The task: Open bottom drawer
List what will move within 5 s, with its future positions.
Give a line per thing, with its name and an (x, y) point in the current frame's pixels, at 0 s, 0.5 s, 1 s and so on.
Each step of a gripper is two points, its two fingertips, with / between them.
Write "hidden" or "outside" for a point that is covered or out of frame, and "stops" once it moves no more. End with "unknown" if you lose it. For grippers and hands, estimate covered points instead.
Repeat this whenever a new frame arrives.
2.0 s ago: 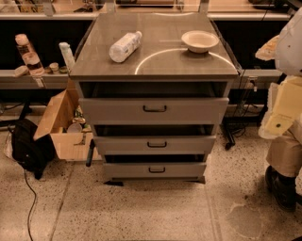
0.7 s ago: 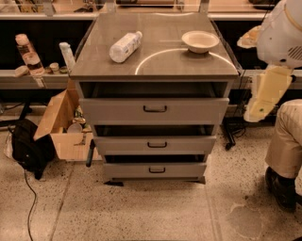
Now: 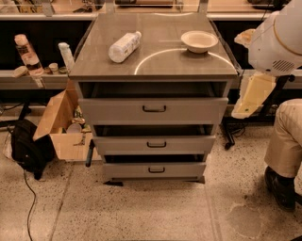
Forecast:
robot gripper with yellow fingers: (235, 40)/(235, 116) (233, 39)/(229, 114) (229, 48)/(224, 119) (224, 61)/(219, 128) (219, 74)/(215, 136) (216, 82)/(212, 143) (211, 89)/(208, 149) (213, 89)/(209, 151) (209, 101)/(203, 159) (204, 116)/(197, 168) (200, 129)/(192, 178)

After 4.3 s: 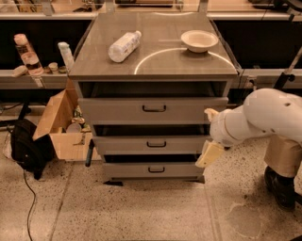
robot gripper with yellow fingers: (205, 111)/(198, 165) (201, 124)/(193, 175) (197, 138)/(188, 184) (195, 148)/(184, 190) (194, 151)/(181, 191) (194, 150)/(182, 191) (193, 151)/(181, 191) (187, 155)/(179, 193) (182, 159)/(176, 197) (180, 161)/(175, 198) (179, 158)/(173, 195)

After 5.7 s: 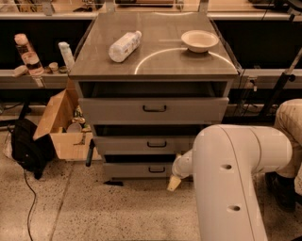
robot gripper with yellow fingers: (177, 154)/(170, 190) (179, 154)/(171, 189) (180, 154)/(172, 189) (179, 155)/(170, 191) (177, 157)/(168, 192) (175, 159)/(166, 191) (173, 158)/(164, 187) (171, 160)/(164, 189) (170, 163)/(163, 191) (170, 167)/(166, 184) (170, 172)/(168, 183)

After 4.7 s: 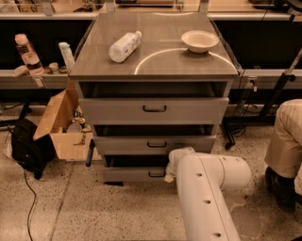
gray drawer with black handle: (155, 169) (155, 172) (155, 174) stops
robot gripper with yellow fingers: (170, 168)/(168, 181) (170, 174)/(168, 184) (171, 177)/(168, 186) (171, 180)/(169, 189) (171, 181)/(169, 190) (172, 182)/(169, 191) (172, 182)/(169, 190) (174, 177)/(169, 190) (177, 165)/(169, 188) (177, 161)/(169, 183) (174, 168)/(172, 177)

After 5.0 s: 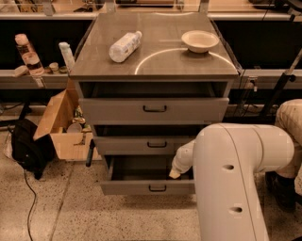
gray drawer with black handle: (155, 176) (155, 176) (155, 176) (155, 176) (155, 177) (155, 178) (155, 181) (155, 185) (156, 188) (155, 192) (156, 194)
robot gripper with yellow fingers: (174, 168)/(172, 177) (173, 171)/(172, 174) (172, 173)/(171, 174) (170, 174)/(169, 176) (169, 177)/(168, 179) (168, 180)/(167, 182) (169, 185)/(169, 187) (172, 191)/(172, 193) (179, 199)/(178, 201) (184, 207)/(184, 209) (187, 213)/(187, 215)

